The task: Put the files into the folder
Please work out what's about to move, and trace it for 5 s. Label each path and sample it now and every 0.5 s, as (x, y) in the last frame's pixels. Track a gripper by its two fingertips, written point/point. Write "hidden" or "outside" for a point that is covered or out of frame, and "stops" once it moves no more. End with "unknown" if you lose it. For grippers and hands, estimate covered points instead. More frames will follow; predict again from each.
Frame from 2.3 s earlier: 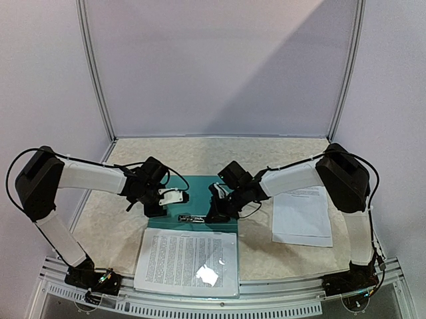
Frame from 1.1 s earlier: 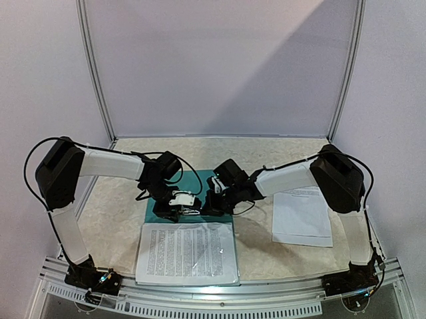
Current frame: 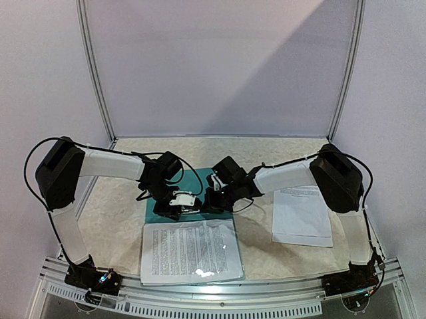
robot's left gripper: (180, 211)/(177, 220) (179, 211)/(178, 218) (180, 210)/(178, 217) (181, 210)/(179, 216) (185, 194)/(184, 203) (189, 192)/(188, 201) (182, 193)/(182, 199) (184, 192)/(184, 198) (184, 200)/(184, 205) stops

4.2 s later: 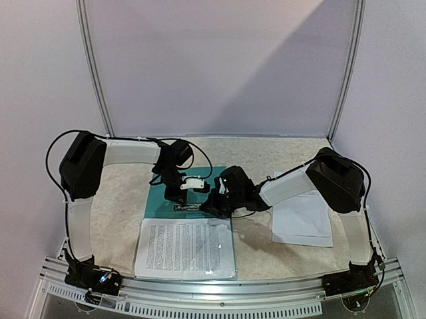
robot's left gripper: (184, 200)/(184, 205) (184, 200)/(184, 205) (184, 200)/(184, 205) (184, 189)/(185, 195) (183, 173)/(184, 187) (200, 191)/(197, 206) (198, 195)/(197, 201) (190, 198)/(190, 198) (171, 192)/(171, 192) (127, 211)/(127, 212) (137, 212)/(137, 213)
robot's right gripper: (203, 210)/(203, 210) (202, 208)/(202, 208) (201, 206)/(201, 206) (198, 202)/(200, 203) (199, 196)/(205, 200) (233, 197)/(246, 202) (240, 204)/(254, 209) (241, 205)/(254, 209) (230, 201)/(235, 202) (205, 208)/(205, 208) (185, 202)/(185, 202)

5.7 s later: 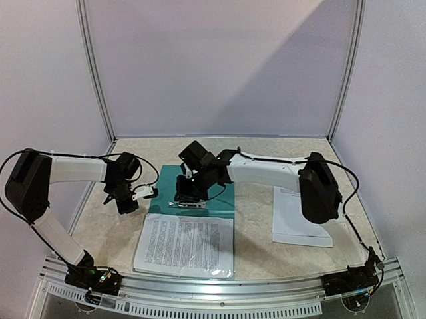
white sheet with short paragraphs: (300, 205) (300, 205) (300, 205) (300, 205) (287, 205) (284, 205) (284, 205) (283, 206) (283, 206) (286, 197) (291, 181)
white sheet with printed list: (302, 215) (302, 215) (302, 215) (302, 215) (286, 215) (282, 215) (282, 215) (282, 215) (281, 215) (283, 213) (273, 207)
robot's left gripper: (132, 208)/(133, 210) (138, 166)/(142, 175) (238, 177)/(237, 194) (273, 208)/(268, 226) (273, 184)/(274, 204) (254, 174)/(270, 186) (255, 197)/(270, 205) (257, 197)/(271, 204) (257, 197)/(272, 204) (261, 198)/(274, 208) (241, 114)/(246, 146)
robot's right gripper: (176, 198)/(180, 199) (311, 176)/(325, 184) (318, 203)/(330, 210) (315, 204)/(329, 210) (304, 208)/(314, 211) (307, 170)/(320, 174) (305, 178)/(316, 183) (301, 172)/(309, 180) (296, 179)/(299, 184) (297, 166)/(297, 166) (296, 145)/(296, 145)

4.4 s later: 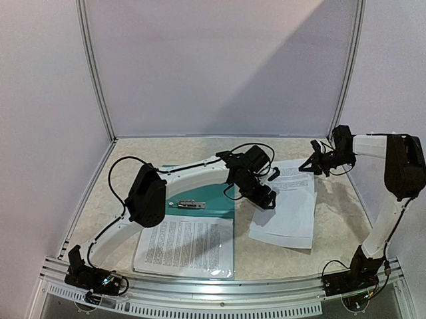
white sheet with short paragraphs: (286, 199) (290, 183) (283, 185) (253, 194) (244, 178) (208, 133) (148, 103) (112, 81) (120, 74) (129, 67) (154, 66)
white sheet with printed list: (284, 214) (274, 208) (267, 204) hidden (266, 203) stops
robot's left gripper: (260, 199)/(274, 207) (248, 123)/(253, 151) (246, 147)/(239, 186) (217, 128)/(214, 166) (221, 153)/(221, 157) (161, 91)/(161, 91) (69, 27)/(69, 27) (76, 22)/(76, 22) (80, 20)/(80, 20) (82, 21)/(82, 21) (99, 39)/(99, 39)
robot's right gripper: (299, 169)/(299, 169) (295, 144)/(295, 144) (267, 154)/(267, 154) (250, 162)/(250, 162) (247, 156)/(247, 156) (255, 124)/(276, 111) (245, 91)/(259, 76) (197, 156)/(216, 116) (171, 132)/(199, 99) (174, 119)/(188, 104) (199, 88)/(199, 88)

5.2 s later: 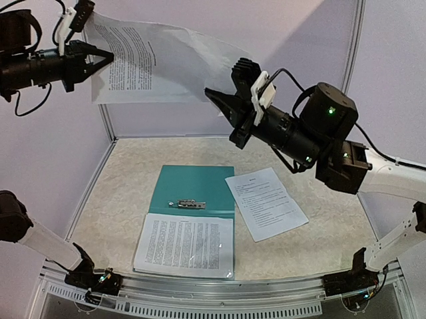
white sheet with short paragraphs: (166, 65) (186, 109) (192, 147) (195, 173) (195, 177) (195, 179) (195, 179) (195, 181) (195, 182) stops
robot's left gripper: (114, 57)/(114, 57) (149, 120)/(149, 120) (164, 156)/(164, 156) (167, 171)/(168, 172) (164, 180)/(165, 180) (163, 180)/(163, 180) (163, 179)/(163, 179) (163, 182)/(163, 182) (164, 184)/(164, 184) (164, 186)/(164, 186) (163, 187)/(165, 187)
robot's right gripper: (207, 90)/(207, 90) (215, 128)/(215, 128) (217, 161)/(217, 161) (221, 173)/(221, 173) (221, 175)/(221, 175) (224, 178)/(224, 178) (223, 177)/(223, 177) (223, 181)/(223, 181) (223, 182)/(223, 182) (223, 182)/(223, 182) (224, 186)/(225, 186)

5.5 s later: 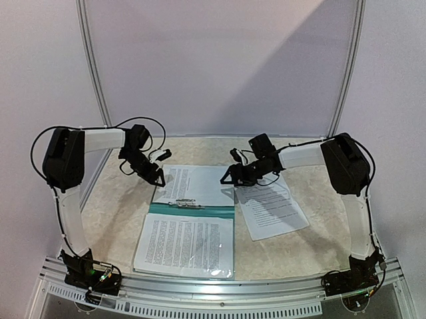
white sheet with printed list: (268, 206) (279, 209) (281, 210) (283, 211) (285, 211) (285, 210) (295, 192) (291, 163) (249, 152) (208, 141) (183, 135)
robot's left gripper: (156, 181)/(164, 186) (148, 172)/(157, 179) (165, 171)/(171, 185) (237, 187)/(239, 207) (260, 208)/(268, 219) (261, 221)/(271, 228) (260, 219)/(270, 228) (187, 90)/(194, 113) (152, 128)/(152, 156) (155, 134)/(155, 134) (126, 87)/(126, 87)
robot's right gripper: (222, 182)/(233, 184) (239, 177)/(258, 176) (291, 203)/(315, 200) (295, 225)/(316, 232) (295, 220)/(306, 232) (298, 220)/(304, 229) (307, 208)/(307, 208) (271, 137)/(271, 137) (223, 171)/(223, 171) (220, 166)/(220, 166) (245, 138)/(264, 111)

